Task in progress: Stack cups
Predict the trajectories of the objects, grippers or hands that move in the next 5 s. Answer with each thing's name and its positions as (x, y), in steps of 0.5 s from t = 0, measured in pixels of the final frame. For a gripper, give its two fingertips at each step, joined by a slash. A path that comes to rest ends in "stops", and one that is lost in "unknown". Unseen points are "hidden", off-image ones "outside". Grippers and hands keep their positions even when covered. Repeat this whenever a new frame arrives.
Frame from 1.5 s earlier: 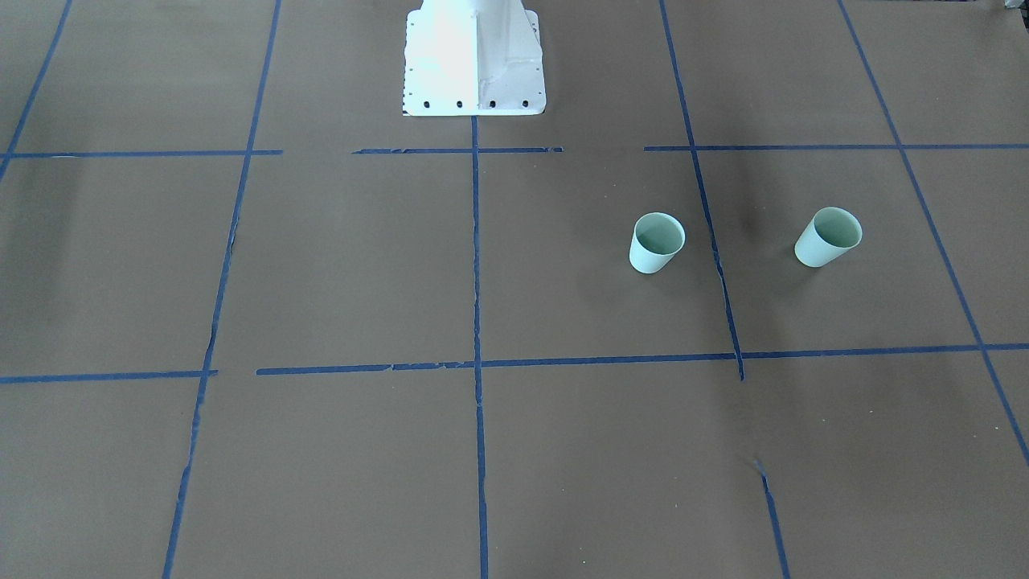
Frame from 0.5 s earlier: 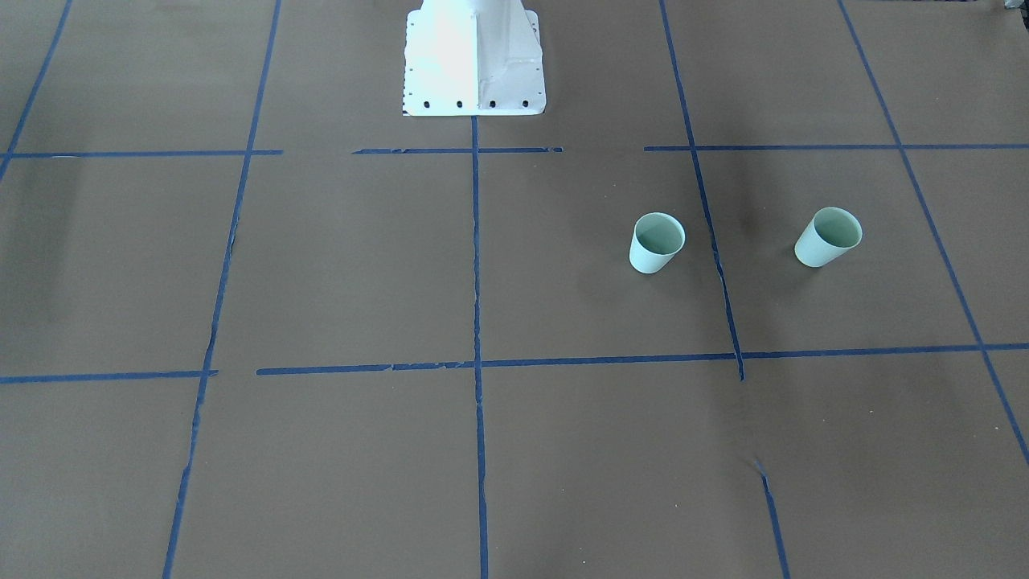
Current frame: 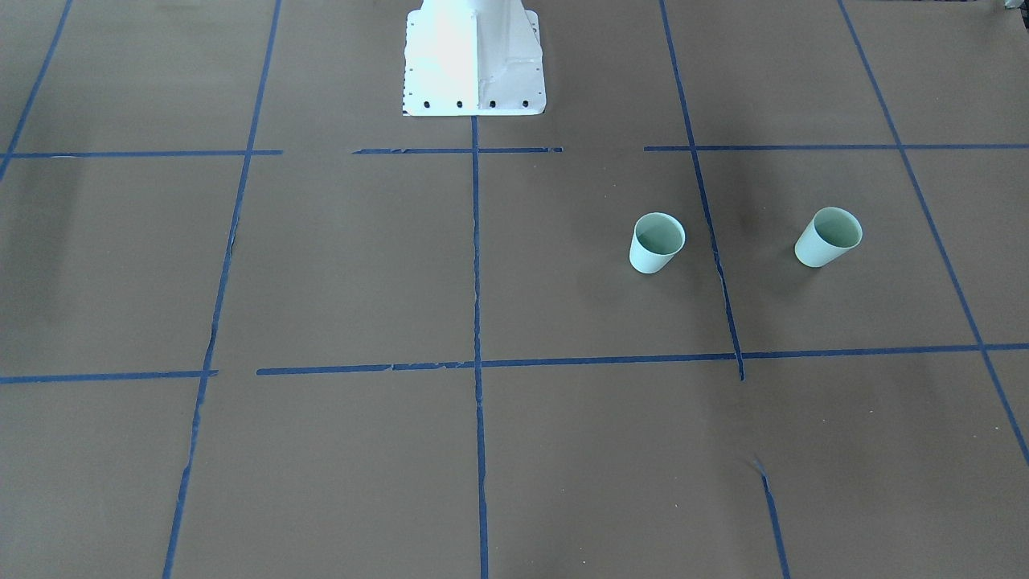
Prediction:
mint green cup: (828, 236) (828, 236) (828, 236) (828, 236) (828, 236) (827, 236) (825, 234) (788, 226) (726, 219) (682, 216) (672, 224)
robot's left gripper: outside outside/(987, 215) (962, 208)/(910, 211) (897, 204)/(851, 208) (886, 215)/(840, 219) (878, 223)/(842, 226) (851, 228)/(850, 228) (816, 224)/(815, 224) (719, 211)/(718, 211) (697, 194)/(696, 195) (699, 199)/(698, 200)

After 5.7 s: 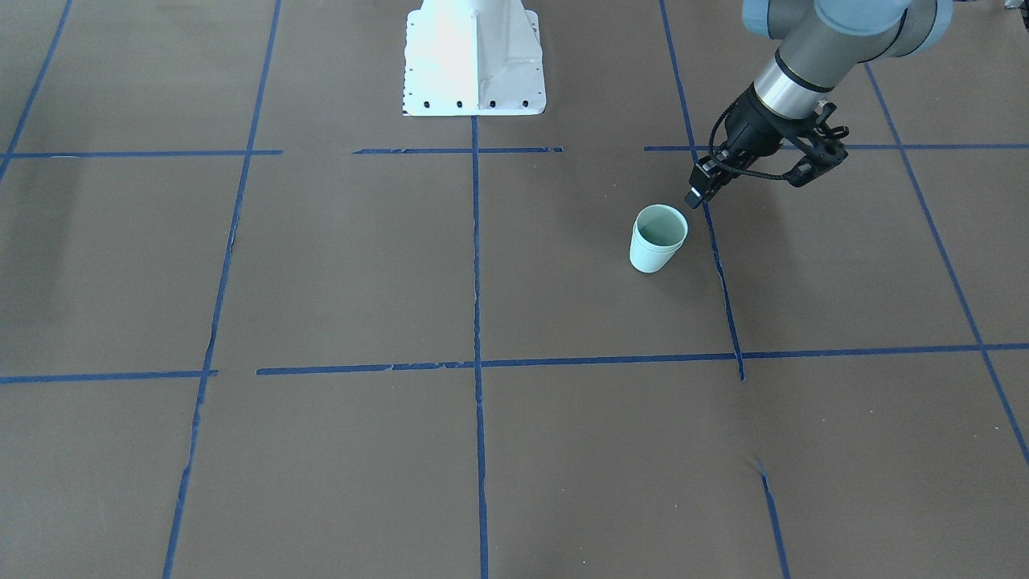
robot's left gripper: (698, 201)/(694, 202) (710, 192)/(680, 205) (836, 204)/(797, 206) outside/(994, 194) outside outside outside outside outside outside outside

